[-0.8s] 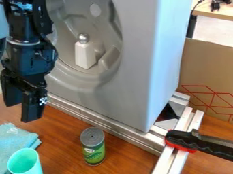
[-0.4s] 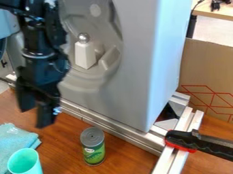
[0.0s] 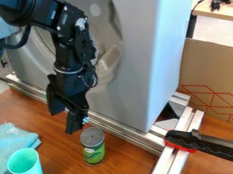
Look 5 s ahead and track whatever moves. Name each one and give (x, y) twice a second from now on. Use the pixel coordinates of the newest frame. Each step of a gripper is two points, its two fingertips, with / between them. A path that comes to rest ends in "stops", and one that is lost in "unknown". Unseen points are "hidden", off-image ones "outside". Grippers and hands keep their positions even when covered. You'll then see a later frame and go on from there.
green tin can: (93, 146) (93, 146) (93, 146) (93, 147) (93, 148) (92, 151) (87, 164) (83, 173) stops
black robot gripper: (57, 113)/(74, 132) (61, 115)/(81, 130) (65, 118)/(89, 128) (67, 122)/(92, 128) (67, 127)/(93, 129) (66, 134)/(93, 134) (63, 149)/(89, 152) (60, 151)/(85, 159) (58, 104)/(77, 116) (49, 95)/(64, 112) (48, 93)/(62, 111)

